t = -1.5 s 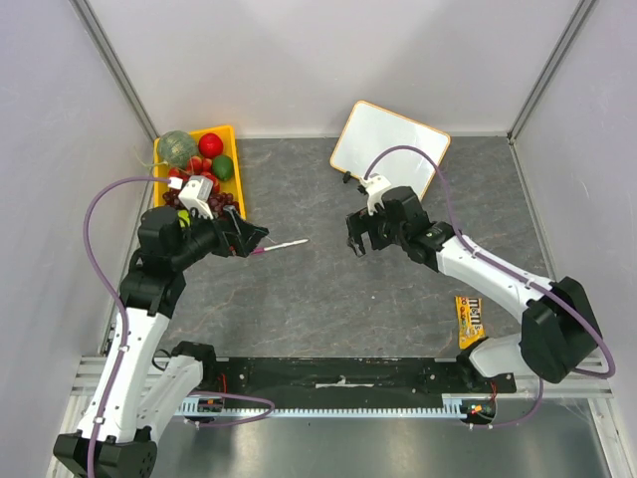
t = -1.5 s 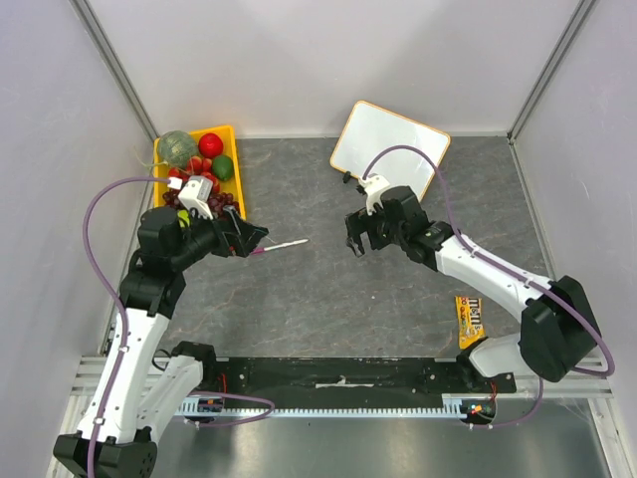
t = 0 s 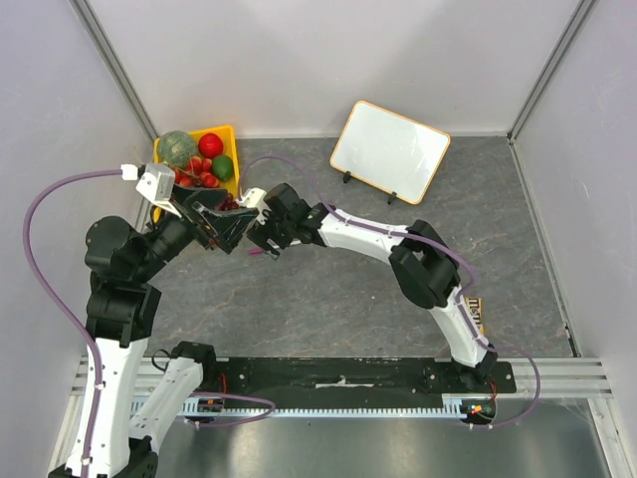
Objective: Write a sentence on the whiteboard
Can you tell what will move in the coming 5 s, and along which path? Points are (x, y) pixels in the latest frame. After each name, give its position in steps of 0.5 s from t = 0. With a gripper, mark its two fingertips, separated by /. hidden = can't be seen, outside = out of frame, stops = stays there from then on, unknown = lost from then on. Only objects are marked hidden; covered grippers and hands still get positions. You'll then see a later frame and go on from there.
white marker with magenta cap: (276, 247) (276, 247) (277, 248) (327, 230) (359, 214) (382, 201) (384, 204) (384, 209) (374, 222) (353, 237) (334, 249)
robot's left gripper: (228, 189)/(256, 206) (229, 188)/(256, 205) (230, 189)/(256, 204) (233, 190)/(258, 204) (258, 196)/(278, 199) (312, 229)/(329, 229) (361, 232)/(377, 230) (380, 227)/(388, 225) (386, 229)/(386, 229) (351, 251)/(351, 251) (336, 268)/(336, 268)
robot's right gripper: (266, 250)/(280, 227) (272, 253)/(280, 241) (276, 245)/(276, 245) (324, 233)/(324, 233) (376, 191)/(376, 191) (384, 199)/(384, 199) (386, 199)/(386, 199) (385, 206)/(385, 206) (382, 209)/(387, 211) (385, 242)/(403, 240) (394, 263)/(418, 264)

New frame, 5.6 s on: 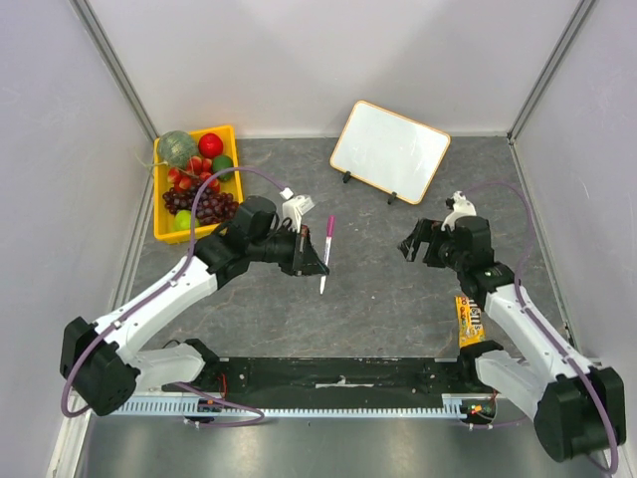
white marker with magenta cap: (326, 254) (314, 250) (297, 245) (289, 242) (285, 239) stops
yellow-framed whiteboard: (390, 152) (390, 152) (390, 152) (390, 152) (390, 151) (390, 150) (389, 151) (383, 167) (372, 179) (358, 198) (350, 209)
robot's left gripper: (328, 270)/(328, 270) (315, 265)/(315, 265) (295, 260)/(295, 260) (292, 258)/(292, 258) (287, 253)/(287, 253) stops
robot's right gripper: (399, 246)/(428, 249) (365, 233)/(397, 233) (363, 215)/(389, 220) (378, 208)/(399, 215) (390, 202)/(404, 207) (397, 198)/(402, 200) (399, 200)/(400, 201) (399, 215)/(400, 216) (391, 228)/(392, 228) (381, 246)/(382, 246) (373, 258)/(374, 258)

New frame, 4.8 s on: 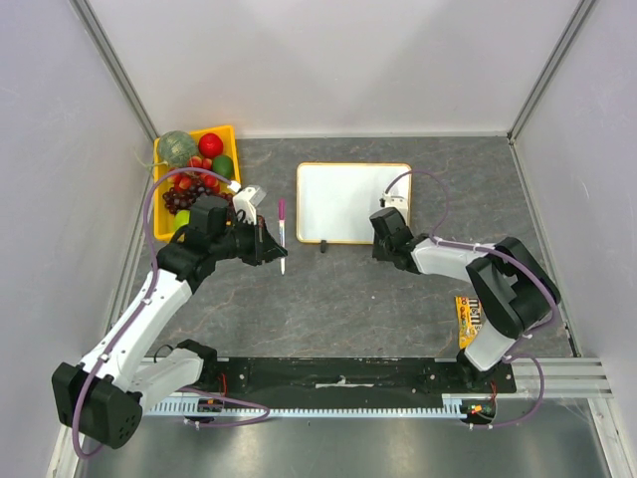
white marker with magenta cap: (282, 236) (283, 237) (284, 237) (284, 237) (284, 237) (286, 237) (292, 240) (300, 247) (301, 247) (311, 243) (317, 232)
yellow-framed whiteboard: (353, 204) (346, 215) (340, 225) (340, 231) stops
robot's left gripper: (285, 251)/(285, 251) (286, 252)/(286, 252) (286, 252)/(286, 252) (286, 253)/(286, 253) (286, 252)/(286, 252) (287, 252)/(287, 252) (296, 257)/(296, 257) (303, 263)/(303, 263) (304, 265)/(304, 265) (301, 258)/(306, 267) (301, 258)/(306, 266)
robot's right gripper: (378, 251)/(379, 251) (371, 266)/(373, 266) (369, 272)/(370, 272) (372, 279)/(373, 279) (366, 289)/(388, 286) (369, 304)/(401, 295) (332, 261)/(360, 245) (301, 257)/(311, 238) (297, 239)/(297, 239) (311, 228)/(311, 228) (317, 219)/(317, 219)

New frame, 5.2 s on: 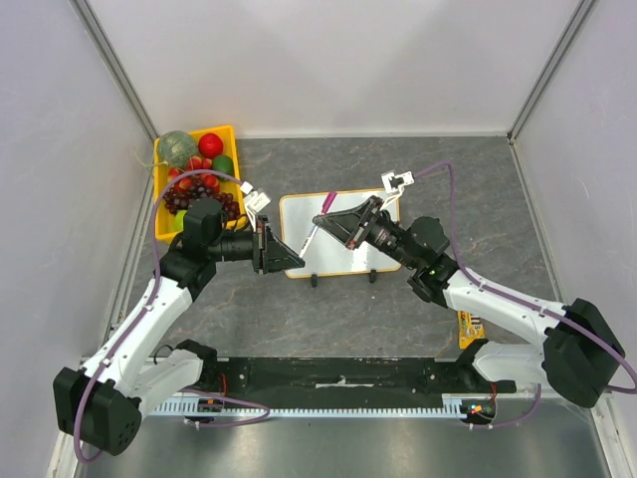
white marker with magenta cap: (317, 226) (317, 226) (318, 229) (321, 234) (322, 234) (324, 235) (334, 240) (357, 231) (367, 228) (376, 225) (377, 226)
robot's left gripper: (302, 259)/(304, 262) (303, 261)/(303, 261) (304, 266)/(304, 266) (306, 269)/(306, 269) (306, 270)/(306, 270) (307, 271)/(307, 271) (300, 261)/(310, 273) (304, 278)/(326, 285) (292, 296)/(317, 299) (304, 289)/(321, 290) (314, 282)/(322, 282)
robot's right gripper: (316, 217)/(316, 217) (306, 227)/(320, 216) (314, 235)/(318, 216) (313, 243)/(315, 232) (314, 243)/(315, 238) (315, 243)/(315, 243) (326, 244)/(326, 244) (356, 231)/(356, 231) (370, 227)/(370, 227) stops

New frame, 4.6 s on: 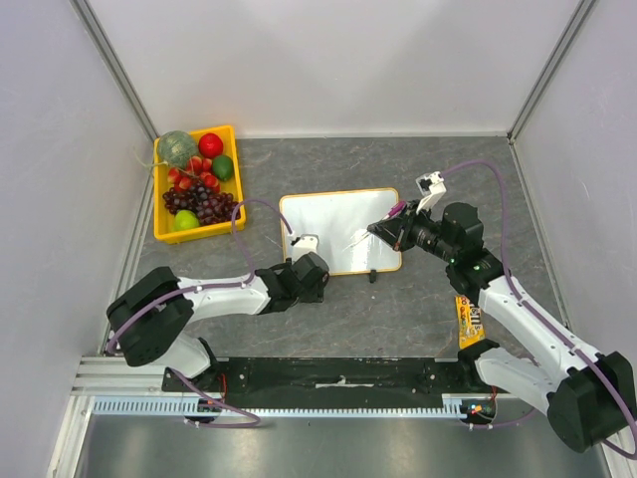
yellow-framed whiteboard: (340, 233) (341, 236) (341, 239) (342, 256) (342, 271) (342, 275) stops
robot's left gripper: (306, 288)/(321, 289) (316, 282)/(320, 282) (316, 284)/(317, 284) (316, 306)/(317, 306) (317, 324)/(318, 324) (315, 331)/(322, 331) (306, 339)/(330, 339) (301, 337)/(331, 341) (292, 302)/(325, 308) (308, 257)/(337, 263) (272, 227)/(299, 226)

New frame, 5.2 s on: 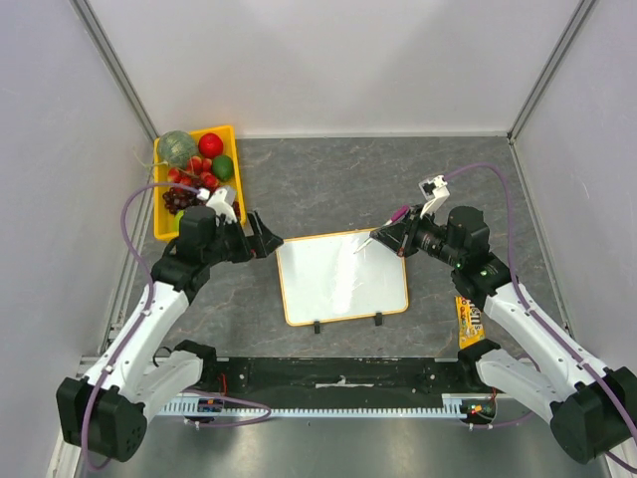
white marker with magenta cap: (381, 229) (381, 229) (383, 229) (385, 228) (384, 227) (382, 228) (372, 231) (364, 235) stops
robot's left gripper: (255, 245)/(281, 240) (261, 262)/(282, 259) (273, 261)/(291, 256) (271, 254)/(289, 251) (272, 255)/(289, 252) (271, 255)/(287, 251) (271, 257)/(287, 253) (271, 258)/(287, 253) (273, 279)/(287, 273) (278, 268)/(289, 263) (275, 253)/(287, 247)
robot's right gripper: (374, 232)/(375, 232) (375, 232)/(375, 232) (375, 232)/(376, 232) (378, 230)/(378, 230) (378, 230)/(378, 230) (375, 229)/(375, 228) (368, 233)/(368, 233) (352, 240)/(353, 240) stops

